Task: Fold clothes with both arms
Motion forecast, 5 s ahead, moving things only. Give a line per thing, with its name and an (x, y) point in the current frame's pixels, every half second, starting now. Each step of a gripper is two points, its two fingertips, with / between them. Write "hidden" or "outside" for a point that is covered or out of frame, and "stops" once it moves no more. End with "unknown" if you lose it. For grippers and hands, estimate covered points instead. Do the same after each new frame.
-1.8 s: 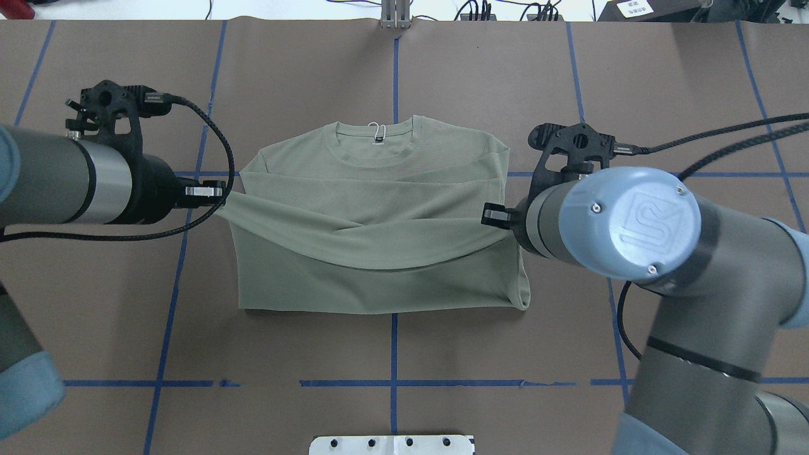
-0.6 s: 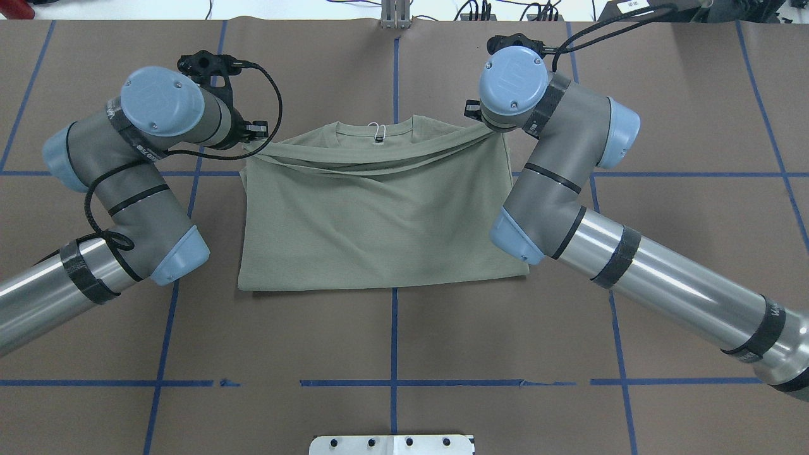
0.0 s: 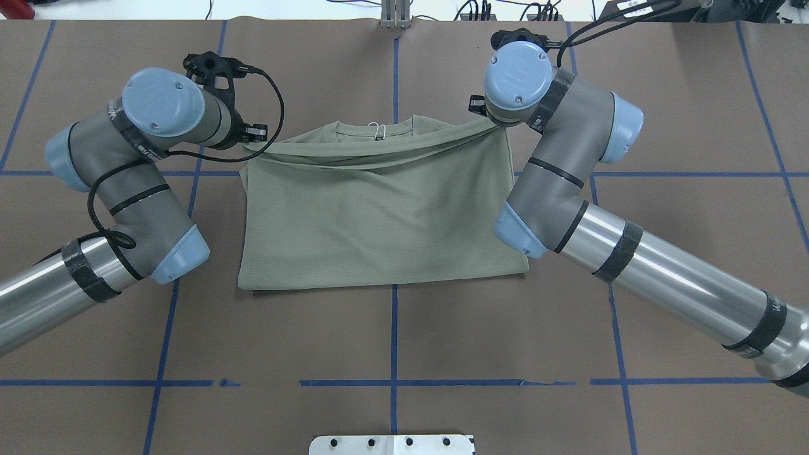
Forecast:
olive green shirt: (383, 206) (383, 207) (383, 207) (383, 207) (383, 207) (383, 207) (380, 206) (364, 195) (341, 180) (319, 159) (316, 159)
robot's left gripper: (245, 137)/(247, 137) (236, 136)/(275, 143) (208, 186)/(254, 192) (226, 256)/(262, 251) (236, 273)/(264, 267) (250, 279)/(260, 277) (247, 276)/(247, 276) (194, 203)/(194, 203) (200, 94)/(201, 94) (198, 53)/(204, 55) (176, 62)/(209, 72)
robot's right gripper: (502, 117)/(504, 117) (485, 116)/(516, 118) (483, 116)/(531, 118) (483, 116)/(531, 119) (483, 116)/(531, 119) (483, 116)/(532, 119) (484, 117)/(532, 120) (482, 120)/(530, 123) (478, 121)/(527, 124) (467, 123)/(515, 129) (413, 115)/(451, 131)

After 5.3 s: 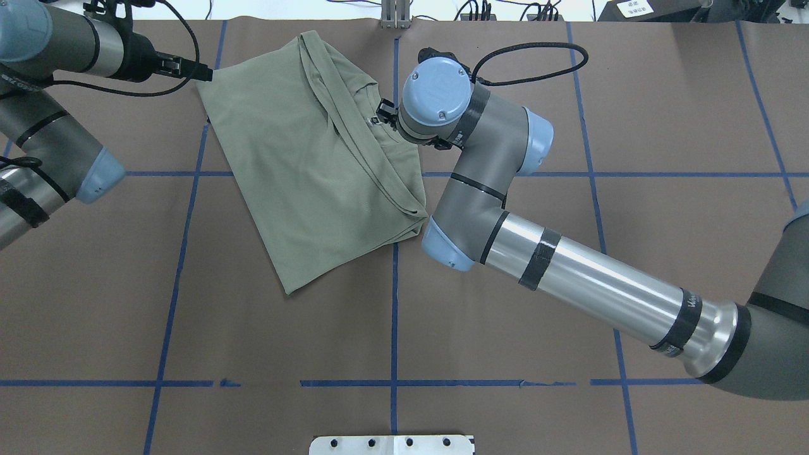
olive green shirt: (316, 159) (316, 159) (316, 159) (316, 159) (316, 159) (348, 189) (374, 222) stops
robot's left gripper: (171, 68)/(211, 76) (179, 75)/(218, 82) (182, 81)/(221, 88) (182, 82)/(221, 89) (184, 83)/(223, 90) (188, 87)/(227, 94) (194, 89)/(233, 95) (218, 134)/(256, 137) (206, 225)/(244, 225) (202, 242)/(240, 242) (202, 243)/(241, 243)
robot's right gripper: (397, 127)/(424, 140) (396, 159)/(422, 170) (401, 170)/(425, 180) (406, 173)/(423, 180) (417, 177)/(417, 177) (448, 225)/(448, 225) (462, 293)/(463, 293) (444, 298)/(477, 306) (432, 312)/(483, 325) (421, 322)/(474, 316) (435, 326)/(465, 311)

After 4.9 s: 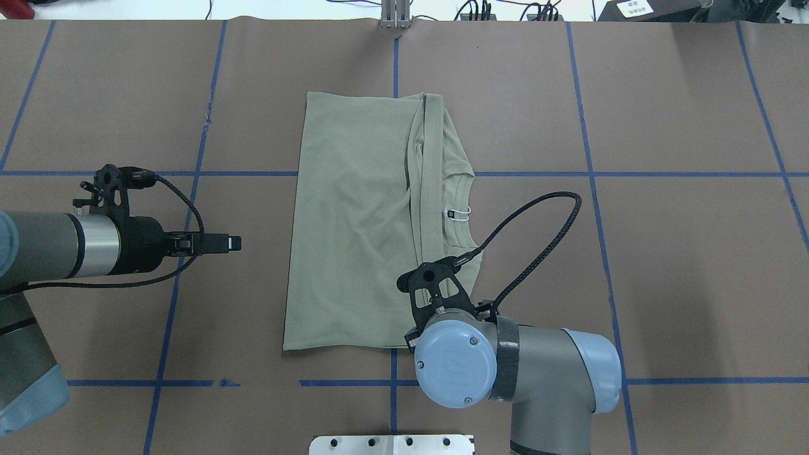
robot's left gripper: (202, 243)/(240, 243) (203, 243)/(241, 243) (203, 243)/(241, 244) (204, 243)/(242, 244) (205, 243)/(243, 244) (206, 243)/(244, 244) (208, 247)/(246, 247) (236, 290)/(274, 280) (261, 341)/(295, 320) (292, 352)/(322, 330) (295, 353)/(326, 332)
robot's right gripper: (434, 325)/(468, 311) (428, 335)/(455, 320) (430, 336)/(451, 324) (440, 327)/(441, 327) (473, 325)/(474, 324) (482, 357)/(491, 356) (435, 350)/(481, 351) (429, 318)/(473, 335) (445, 285)/(483, 313) stops

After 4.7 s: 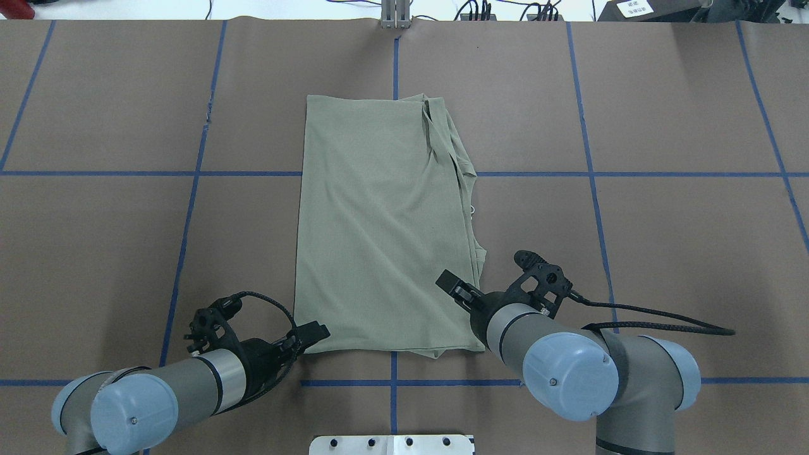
robot's left gripper: (297, 353)/(327, 331) (293, 353)/(325, 333) (299, 349)/(324, 333) (306, 343)/(319, 335) (314, 339)/(315, 338) stops
robot's right gripper: (446, 281)/(484, 310) (448, 281)/(486, 310) (449, 280)/(487, 308) (449, 281)/(486, 309) (451, 304)/(482, 328) (447, 333)/(483, 358) (438, 325)/(472, 350) (437, 323)/(471, 347) (439, 321)/(467, 341) (438, 322)/(462, 341) (440, 325)/(445, 330)

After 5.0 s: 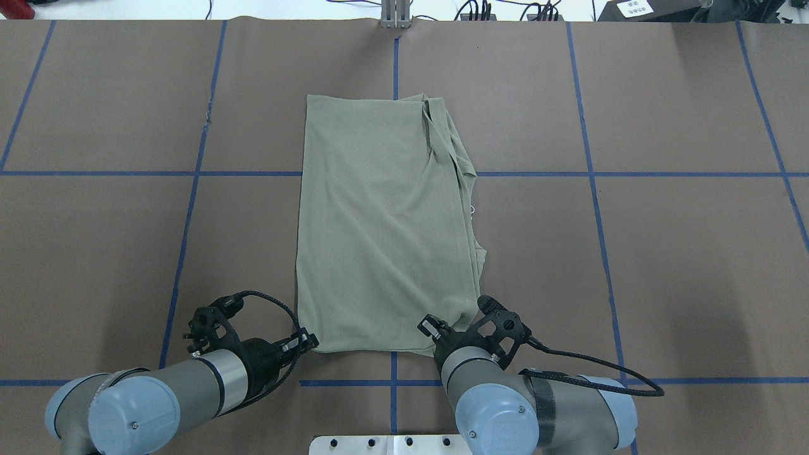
olive green shirt: (386, 229) (387, 226) (386, 241) (386, 258) (386, 248) (388, 246) (390, 245) (391, 232) stops
robot's left gripper: (315, 340)/(316, 339) (318, 338)/(319, 338) (299, 355)/(301, 354) (297, 325)/(299, 325) (282, 275)/(284, 275) (299, 237)/(301, 236) (315, 206)/(316, 206) (315, 177)/(316, 176) (315, 169)/(318, 169) (285, 157)/(323, 158) (270, 153)/(317, 155)
robot's right gripper: (440, 325)/(445, 329) (444, 318)/(446, 319) (462, 340)/(465, 342) (449, 287)/(452, 288) (451, 234)/(454, 235) (453, 223)/(455, 224) (436, 199)/(439, 200) (433, 178)/(436, 180) (437, 175)/(441, 177) (404, 171)/(439, 184) (386, 212)/(432, 219)

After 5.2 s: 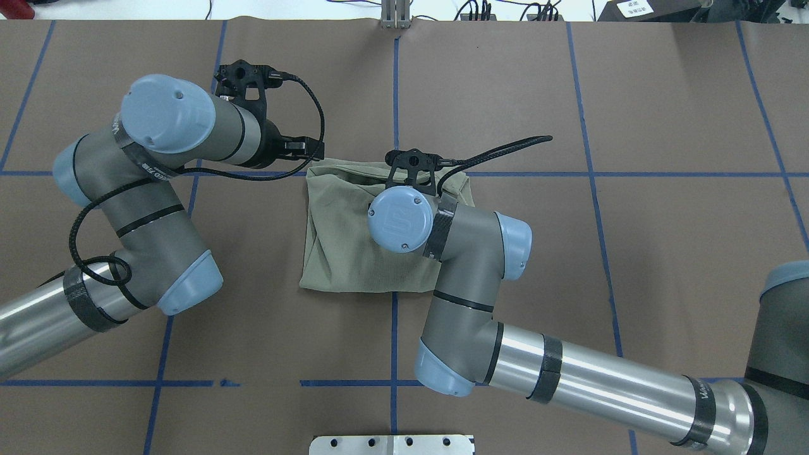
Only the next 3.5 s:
robot's left gripper: (270, 153)/(317, 155) (269, 153)/(316, 155) (256, 155)/(303, 159) (132, 122)/(179, 141) outside outside outside outside
robot's right gripper: (392, 211)/(437, 216) (437, 159)/(480, 165) (489, 107)/(534, 108) (590, 105)/(637, 95) (769, 120)/outside outside outside outside

